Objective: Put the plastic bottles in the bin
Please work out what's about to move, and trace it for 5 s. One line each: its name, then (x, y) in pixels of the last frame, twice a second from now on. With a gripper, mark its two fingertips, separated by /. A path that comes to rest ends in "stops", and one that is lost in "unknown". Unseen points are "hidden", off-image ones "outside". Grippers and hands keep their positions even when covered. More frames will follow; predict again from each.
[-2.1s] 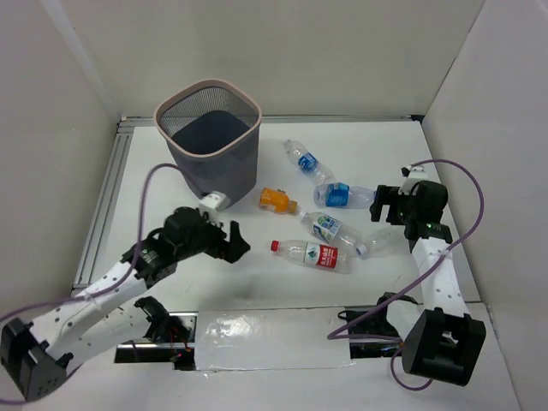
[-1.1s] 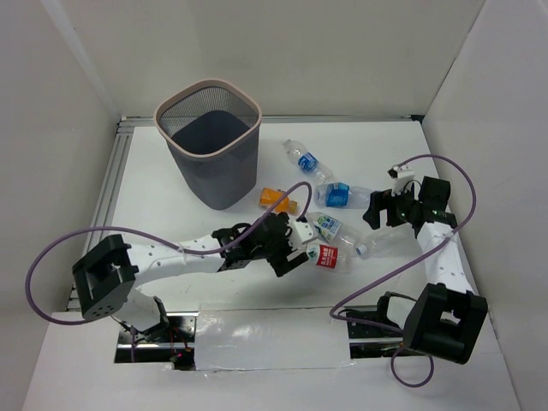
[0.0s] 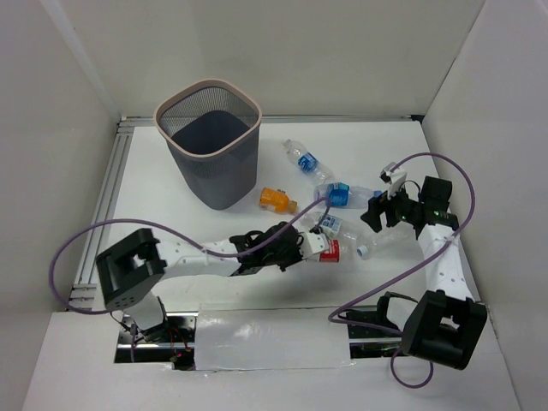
clear bottle with red label: (316, 250) (271, 176) (213, 97) (221, 155) (222, 158) stops
clear bottle with green and blue label: (332, 227) (332, 228) (331, 229) (330, 229) (329, 223) (275, 138) (211, 116) (201, 154) (206, 150) stops
small orange bottle: (277, 201) (277, 201) (277, 201) (277, 201) (277, 201) (277, 201) (277, 201) (277, 201) (277, 201) (278, 201) (288, 183)
robot's left gripper: (299, 250)/(300, 255) (249, 155)/(257, 161) (179, 101)/(201, 102) (208, 115)/(242, 124) (236, 227)/(261, 242) (242, 252)/(267, 265) (248, 255)/(272, 268) (264, 237)/(283, 258) (237, 255)/(256, 268) (224, 263)/(246, 272) (227, 264)/(248, 273)
robot's right gripper: (362, 216)/(379, 202) (363, 206)/(376, 195) (337, 223)/(349, 200) (328, 235)/(338, 212) (333, 238)/(338, 226) (292, 132)/(301, 111) (200, 124)/(215, 99) (319, 108)/(328, 98) (291, 210)/(294, 185) (274, 209)/(276, 186) (277, 209)/(278, 195)

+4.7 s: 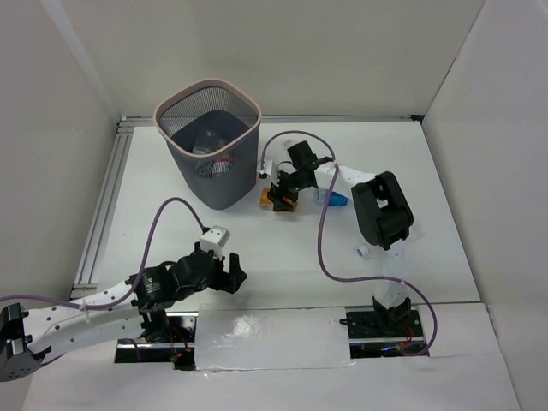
small orange bottle: (279, 200) (296, 168) (237, 161) (213, 163) stops
blue-label bottle with blue cap: (347, 196) (347, 196) (347, 196) (347, 196) (347, 196) (347, 196) (348, 197) (348, 202) (346, 207) (344, 167) (258, 106)
robot's left gripper: (224, 265)/(246, 274) (231, 262)/(252, 272) (246, 259)/(265, 273) (268, 232)/(287, 251) (312, 181)/(326, 200) (328, 173)/(340, 195) (329, 178)/(340, 200) (330, 192)/(338, 210) (323, 203)/(329, 217) (314, 169)/(324, 184) (237, 111)/(255, 121)
robot's right gripper: (273, 210)/(275, 193) (290, 178)/(293, 161) (208, 108)/(213, 84) (270, 95)/(287, 72) (363, 181)/(372, 169) (363, 225)/(374, 211) (362, 228)/(373, 214) (362, 227)/(374, 214) (361, 227)/(373, 214) (375, 209)/(397, 196) (374, 209)/(395, 197)

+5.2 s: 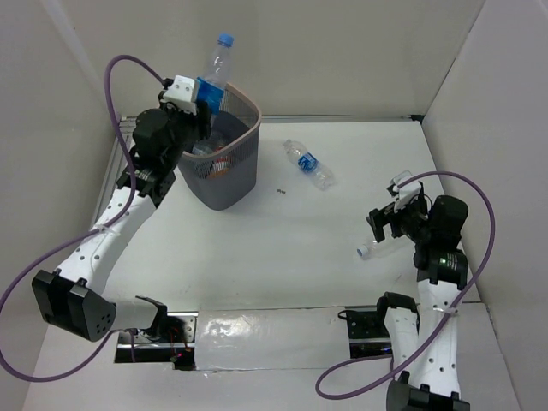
blue-label bottle with blue cap: (213, 80) (213, 121) (208, 146) (206, 151) stops
clear unlabelled bottle: (390, 237) (390, 237) (390, 237) (377, 222) (313, 131) (235, 122) (214, 143) (211, 147) stops
robot's left gripper: (191, 104)/(212, 109) (180, 123)/(212, 130) (238, 183)/(259, 201) (251, 237)/(271, 254) (258, 262)/(276, 279) (260, 261)/(279, 279) (254, 258)/(273, 276) (251, 248)/(270, 265) stops
robot's right gripper: (368, 216)/(395, 199) (373, 232)/(386, 205) (386, 256)/(383, 227) (379, 241)/(376, 228) (289, 138)/(293, 118) (197, 111)/(201, 91) (206, 111)/(223, 86) (310, 92)/(314, 90) (319, 155)/(340, 146) (302, 172)/(319, 161) (300, 178)/(310, 171)

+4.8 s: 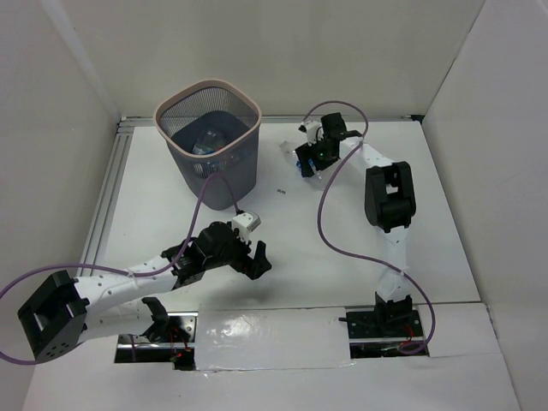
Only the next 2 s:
blue-label bottle with white cap: (303, 165) (297, 163) (261, 84) (211, 93) (215, 136)
robot's right gripper: (302, 176)/(317, 167) (299, 173)/(309, 167) (268, 96)/(281, 86) (212, 114)/(224, 102) (224, 110)/(246, 92)

